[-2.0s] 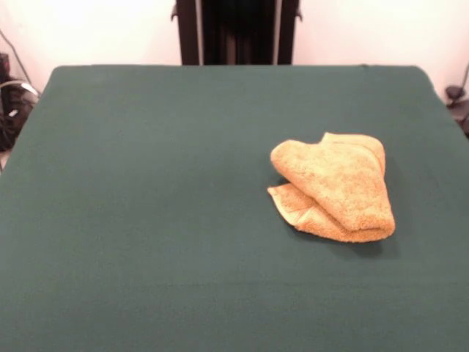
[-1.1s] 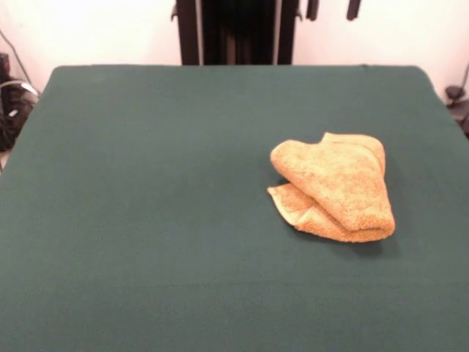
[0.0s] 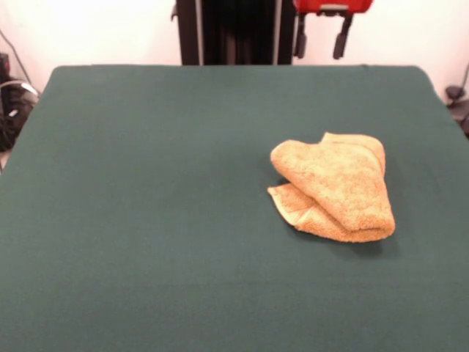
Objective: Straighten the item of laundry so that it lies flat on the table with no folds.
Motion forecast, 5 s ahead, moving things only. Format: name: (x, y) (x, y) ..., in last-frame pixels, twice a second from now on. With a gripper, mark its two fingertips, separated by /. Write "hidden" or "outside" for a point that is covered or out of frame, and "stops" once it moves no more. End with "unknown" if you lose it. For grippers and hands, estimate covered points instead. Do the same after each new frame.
gripper: (334, 57)/(305, 56) (331, 62)/(303, 61) (337, 62)/(310, 61) (338, 62)/(310, 62) (338, 62)/(310, 62) (337, 69)/(309, 68) (335, 83)/(307, 82) (333, 93)/(305, 92) (331, 102)/(302, 101) (330, 107)/(301, 105) (322, 111)/(292, 109)

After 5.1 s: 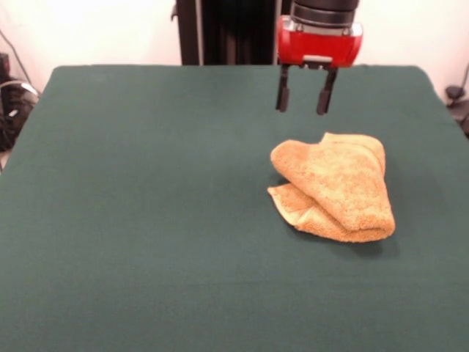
gripper: (318, 113)/(288, 110) (316, 120)/(286, 117) (313, 136)/(284, 133) (312, 140)/(283, 137) (311, 143)/(282, 140) (296, 148)/(266, 144) (290, 153)/(260, 149) (314, 163)/(285, 160) (325, 167)/(295, 166) (325, 168)/(295, 167) (328, 171)/(300, 170)

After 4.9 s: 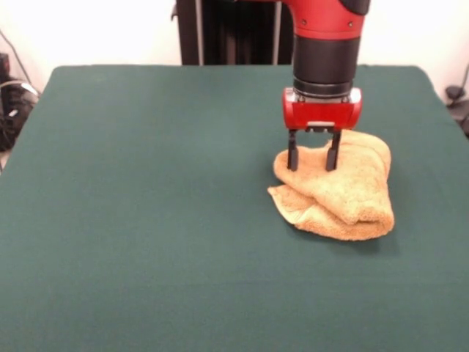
orange towel: (339, 188) (338, 189) (337, 191) (337, 191) (335, 186) (326, 178) (315, 174) (301, 170) (274, 164) (261, 162) (254, 163)
gripper: (328, 171)/(299, 169) (327, 182)/(299, 180) (319, 187)/(318, 187) (318, 186)/(318, 186) (313, 174)/(313, 174) (299, 151)/(299, 151) (282, 145)/(282, 145) (269, 144)/(269, 144) (230, 133)/(230, 133) (215, 129)/(215, 129) (208, 129)/(207, 129)

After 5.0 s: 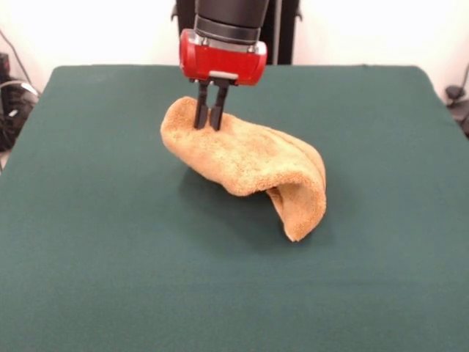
orange towel: (254, 163) (246, 165) (234, 165) (220, 163) (192, 155) (178, 151) (186, 160) (196, 163) (198, 167) (202, 175) (205, 177)
gripper: (208, 129)/(208, 129) (198, 129)/(198, 129) (182, 127)/(182, 127) (173, 121)/(173, 121) (143, 112)/(143, 112) (120, 103)/(120, 103) (137, 105)/(137, 105) (162, 110)/(162, 110) (167, 113)/(167, 113) (167, 129)/(166, 129) (178, 147)/(178, 147)

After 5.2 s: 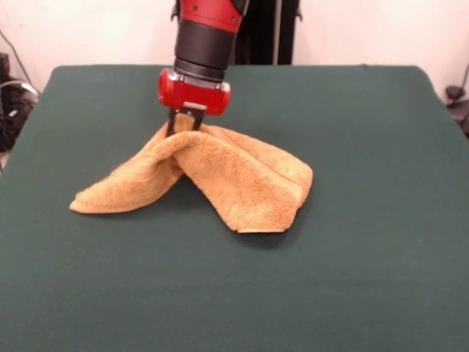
gripper: (182, 151)/(175, 150) (189, 153)/(164, 149) (188, 143)/(162, 138) (174, 110)/(145, 104) (156, 105)/(125, 97) (164, 113)/(134, 106) (176, 118)/(146, 111) (183, 126)/(154, 119) (193, 140)/(167, 133) (201, 138)/(174, 132) (208, 137)/(181, 131)

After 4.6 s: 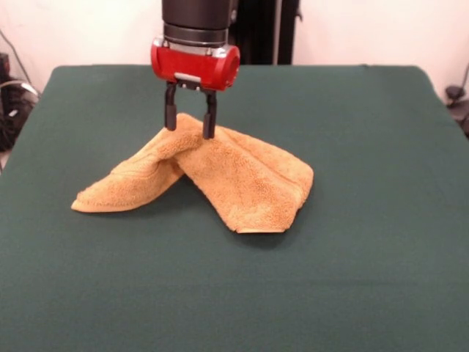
gripper: (203, 137)/(175, 130) (208, 138)/(181, 131) (209, 140)/(182, 133) (219, 127)/(191, 119) (235, 98)/(207, 92) (237, 95)/(208, 89) (245, 96)/(216, 90) (256, 101)/(227, 96) (257, 117)/(229, 111) (253, 137)/(226, 131) (263, 146)/(238, 141)

